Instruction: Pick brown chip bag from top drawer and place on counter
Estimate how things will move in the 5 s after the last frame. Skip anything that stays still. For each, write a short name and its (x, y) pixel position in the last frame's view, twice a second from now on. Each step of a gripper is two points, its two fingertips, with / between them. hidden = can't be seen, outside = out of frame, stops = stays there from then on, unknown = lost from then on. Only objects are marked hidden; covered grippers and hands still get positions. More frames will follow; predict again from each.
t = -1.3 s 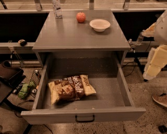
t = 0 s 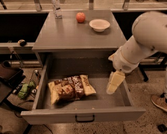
brown chip bag: (70, 89) (70, 89) (70, 89) (69, 90) (68, 91) (70, 91) (73, 92) (78, 76) (85, 57) (88, 39) (85, 26)
robot gripper: (110, 93)/(109, 58) (94, 96)/(94, 66) (79, 99)/(80, 74) (75, 99)/(76, 81) (70, 98)/(72, 89) (72, 96)/(73, 91) (75, 96)/(76, 92) (79, 79)/(80, 75) (85, 60)/(86, 56) (88, 42)/(88, 38) (85, 28)/(86, 26)

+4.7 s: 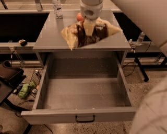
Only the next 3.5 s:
brown chip bag: (89, 33) (83, 22) (75, 20) (68, 26) (66, 28) stops
robot gripper: (89, 36)/(89, 32) (83, 25)/(84, 22) (75, 24)/(77, 22) (67, 30)/(69, 27) (65, 31)/(67, 28) (65, 32)/(69, 25) (64, 33)/(72, 20) (72, 22)/(80, 7)

